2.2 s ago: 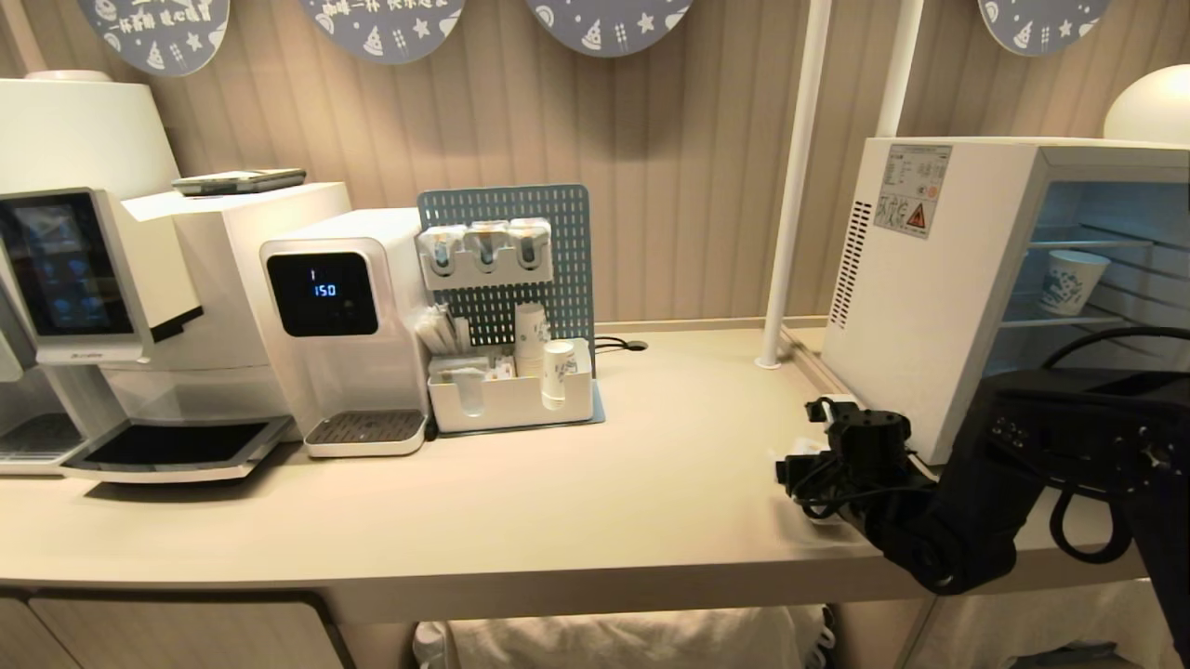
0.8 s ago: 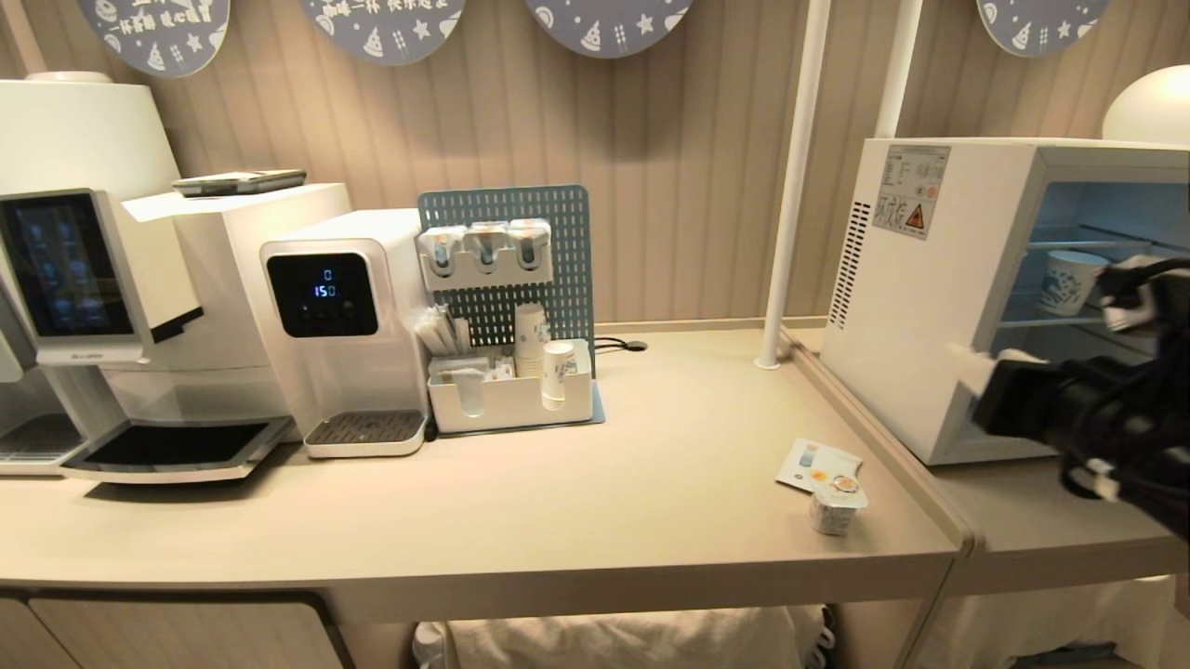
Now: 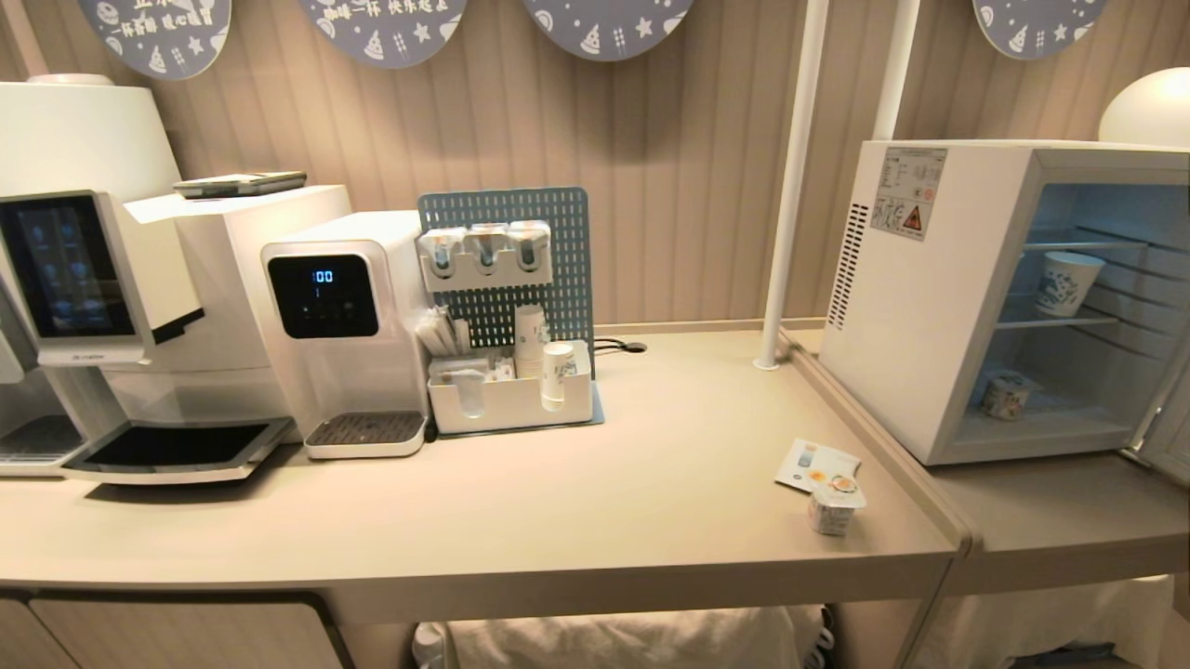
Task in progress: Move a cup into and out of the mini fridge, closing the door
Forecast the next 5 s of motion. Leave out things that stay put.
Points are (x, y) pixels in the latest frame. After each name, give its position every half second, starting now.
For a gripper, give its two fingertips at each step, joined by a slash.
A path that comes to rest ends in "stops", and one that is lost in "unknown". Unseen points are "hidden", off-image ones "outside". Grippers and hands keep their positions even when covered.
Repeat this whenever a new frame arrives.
small white yogurt cup: (1006, 394) (1006, 394) (1008, 395) (973, 396) (915, 400) (861, 407) (821, 435) (813, 442) stops
robot's right gripper: outside outside outside outside outside outside outside outside outside (1043, 504)/(1046, 504) (879, 479)/(915, 479)

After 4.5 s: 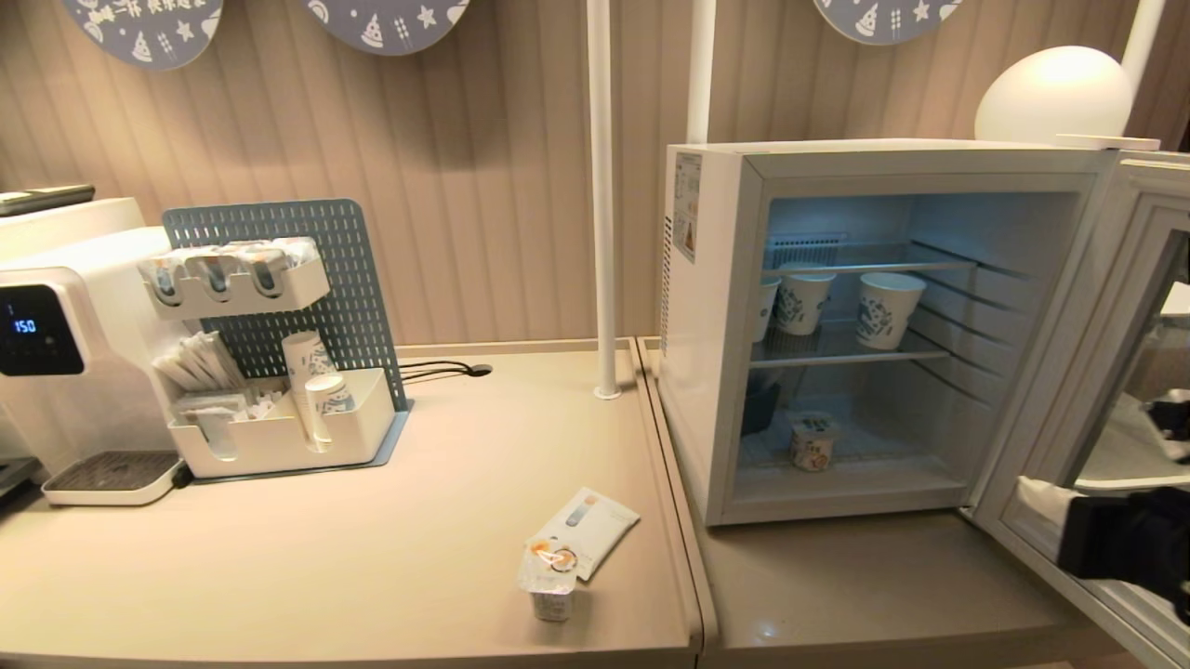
small white yogurt cup: (813, 442) (813, 442) (813, 442) (813, 442) (860, 423) (948, 385) (1036, 348) hidden hidden hidden hidden
robot's right gripper: (1027, 502)/(1030, 502) (873, 476)/(911, 475) (821, 468)/(880, 466) (788, 452)/(851, 448) (785, 448)/(834, 446) (807, 444)/(830, 444) (912, 377)/(943, 379) outside/(1021, 268) outside outside outside

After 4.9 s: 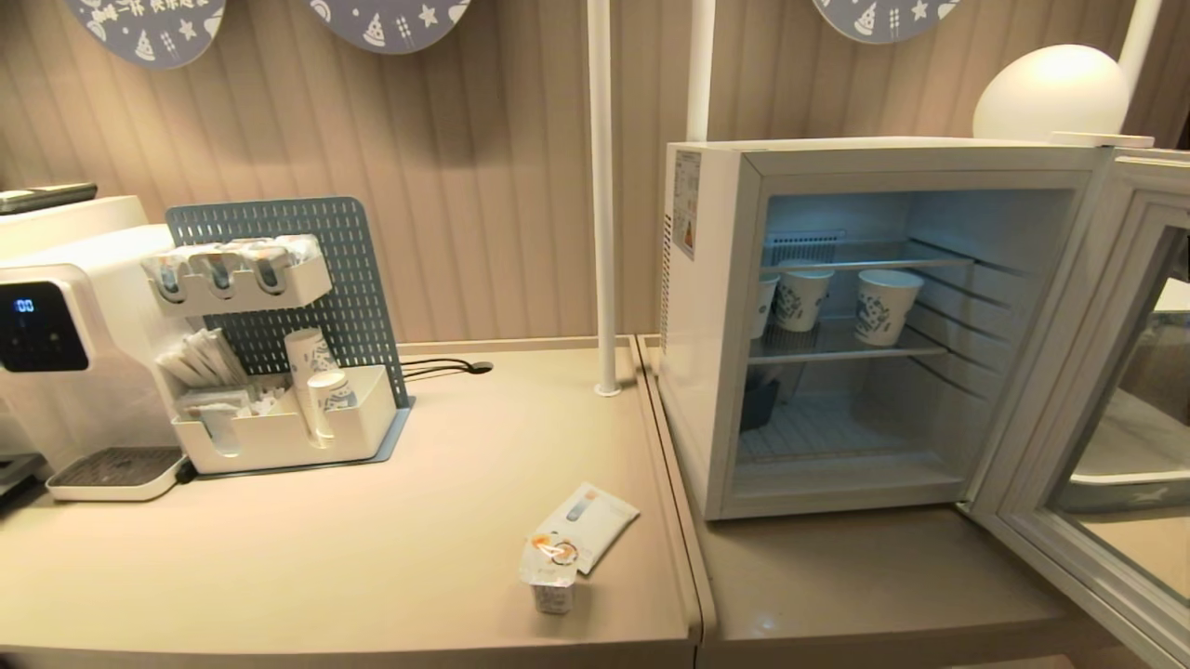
small white yogurt cup: hidden hidden hidden hidden hidden hidden hidden hidden (1157, 498) (1031, 496) (884, 477)
robot's right gripper: outside outside outside outside outside outside outside outside outside (959, 508)/(991, 510) (841, 464)/(866, 464)

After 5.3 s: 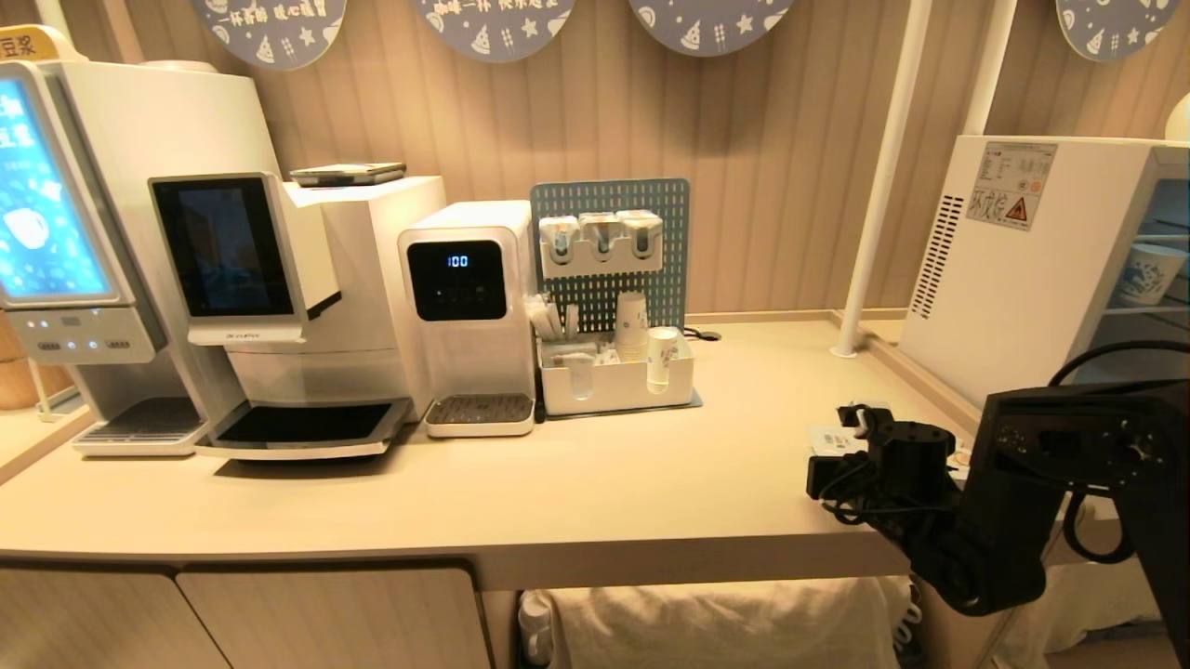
small white yogurt cup: (835, 459) (817, 473) (815, 474) (814, 474) (814, 474) (814, 474) (814, 474) (814, 474) (814, 474) (807, 463) (780, 439)
robot's right gripper: (815, 462)/(839, 461) (804, 462)/(843, 462) (794, 463)/(852, 462) (786, 468)/(854, 466) (792, 478)/(865, 475) (851, 479)/(867, 479) (979, 435)/(982, 435) (1040, 241)/outside outside outside outside

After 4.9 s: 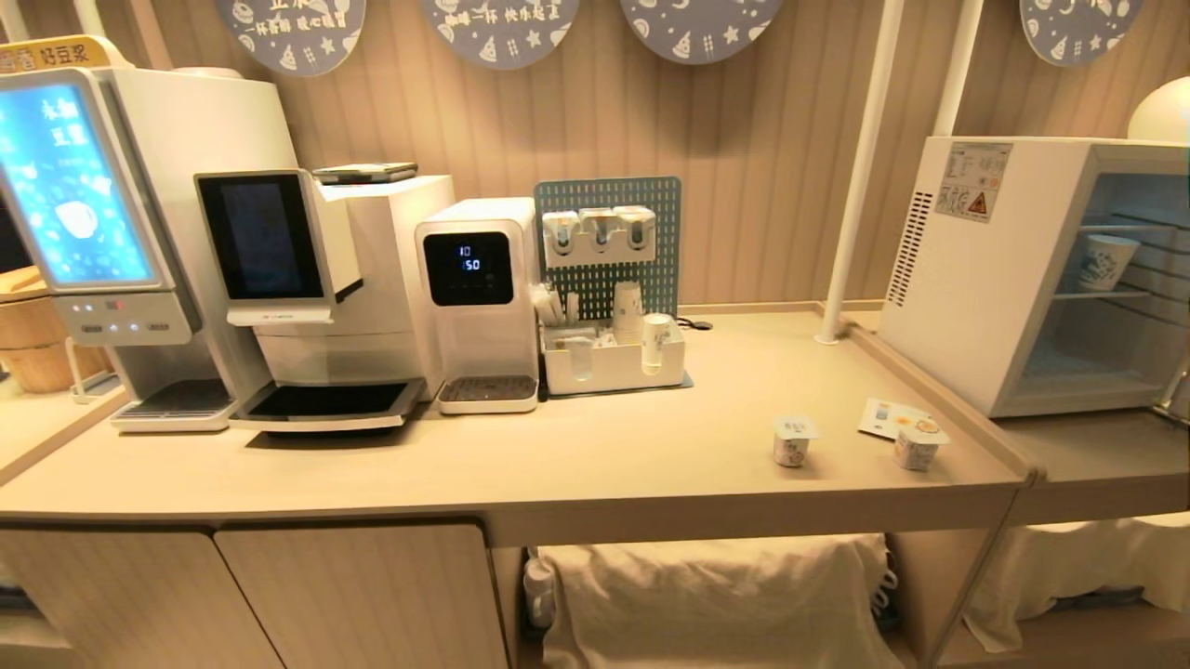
small white yogurt cup: (792, 440) (747, 436) (703, 431) (654, 428) (597, 430) (569, 431) (570, 431) (570, 431) (552, 431) (532, 431) (470, 435)

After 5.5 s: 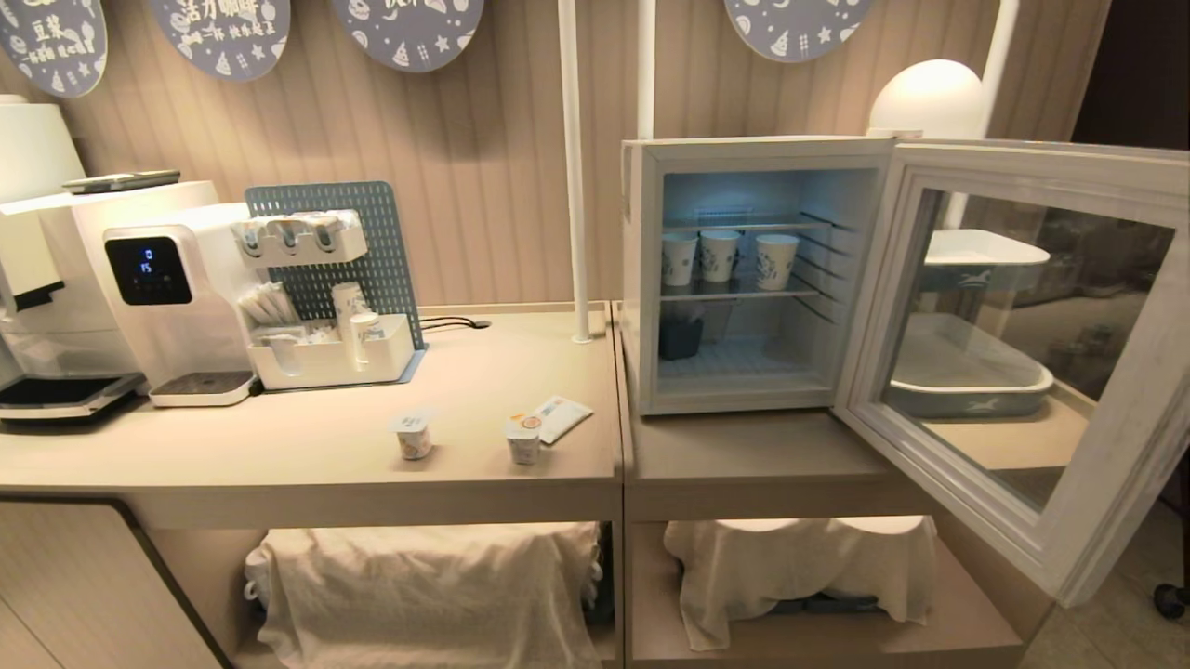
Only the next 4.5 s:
small white yogurt cup: (411, 437) (353, 439) (294, 439) (249, 440) stops
robot's right gripper: outside outside outside outside outside outside outside outside outside (963, 493)/(965, 493)

